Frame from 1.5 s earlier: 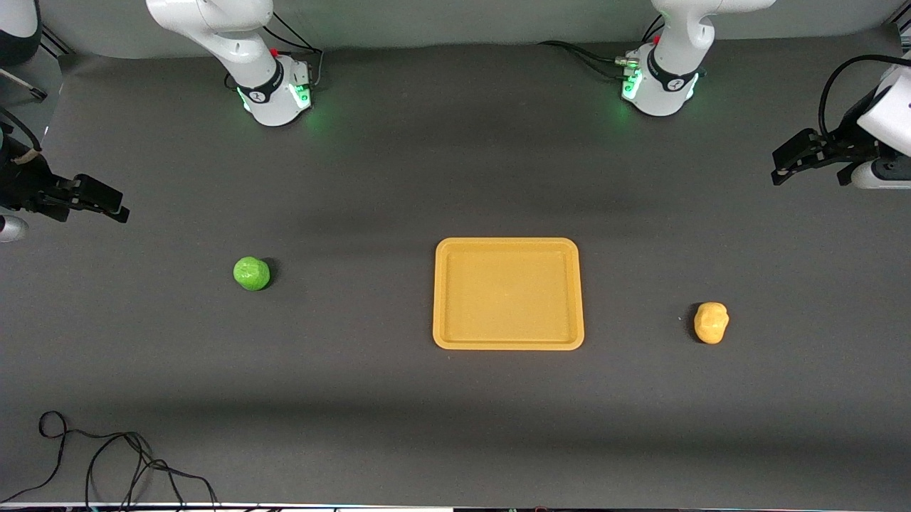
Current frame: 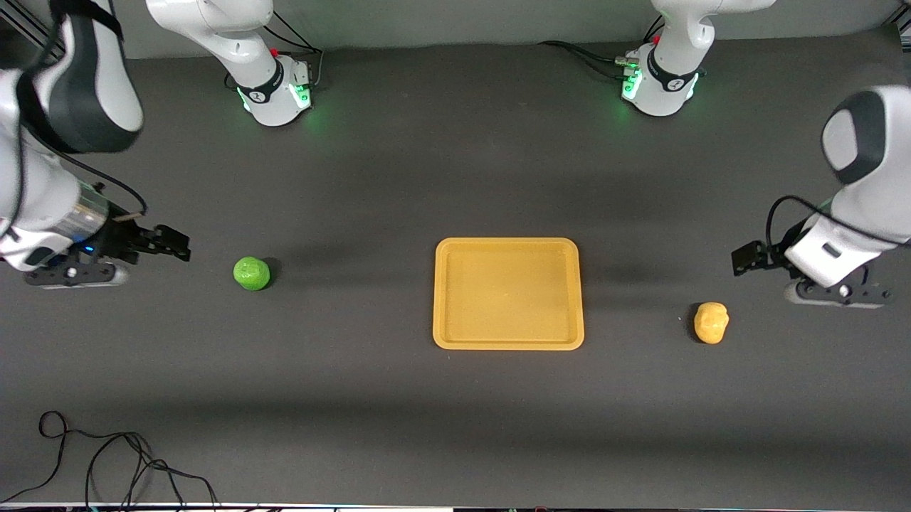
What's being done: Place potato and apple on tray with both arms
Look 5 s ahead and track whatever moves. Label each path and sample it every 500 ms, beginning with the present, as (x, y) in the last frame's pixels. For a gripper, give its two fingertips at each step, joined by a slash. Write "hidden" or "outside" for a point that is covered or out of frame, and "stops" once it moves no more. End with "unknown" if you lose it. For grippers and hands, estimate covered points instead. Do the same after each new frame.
green apple: (252, 273) (252, 273) (252, 273) (252, 273) (251, 276) (254, 276) (306, 272) (388, 276) (413, 278) (428, 280) (479, 277)
yellow potato: (710, 323) (710, 323) (710, 323) (710, 323) (703, 318) (649, 285) hidden hidden hidden (549, 287) (549, 287)
robot's left gripper: (738, 272)/(789, 274) (701, 314)/(745, 319) (695, 321)/(737, 327) (694, 324)/(730, 329) (702, 321)/(725, 324) (653, 292)/(678, 291) (583, 290)/(607, 287) (555, 296)/(576, 290) (542, 294)/(565, 288) (561, 295)/(602, 286) (663, 244)/(716, 243)
robot's right gripper: (140, 260)/(187, 257) (196, 267)/(235, 265) (226, 272)/(261, 270) (232, 271)/(265, 269) (233, 275)/(258, 274) (223, 274)/(252, 270) (290, 268)/(320, 266) (374, 271)/(404, 273) (398, 275)/(427, 276) (406, 278)/(436, 278) (467, 273)/(496, 275)

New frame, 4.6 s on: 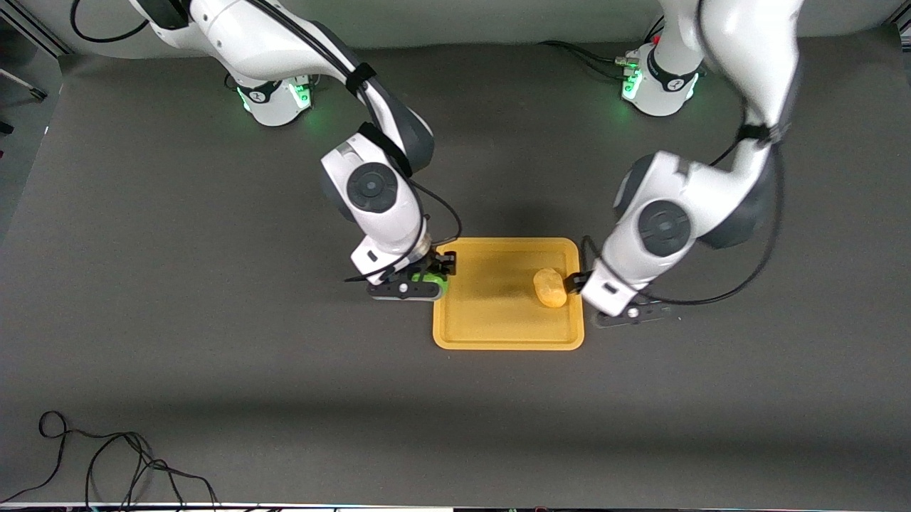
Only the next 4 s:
green apple: (430, 280) (481, 277) (493, 277) (488, 282) (484, 286) stops
robot's left gripper: (576, 290)/(618, 283) (676, 236)/(730, 236) (756, 198)/(817, 200) (779, 197)/(840, 199) stops
robot's right gripper: (412, 277)/(441, 278) (475, 272)/(503, 274) (474, 276)/(501, 278) (468, 280)/(495, 283) (454, 290)/(492, 296) (382, 297)/(426, 306) (255, 269)/(303, 271) (122, 215)/(175, 221) (83, 192)/(134, 196)

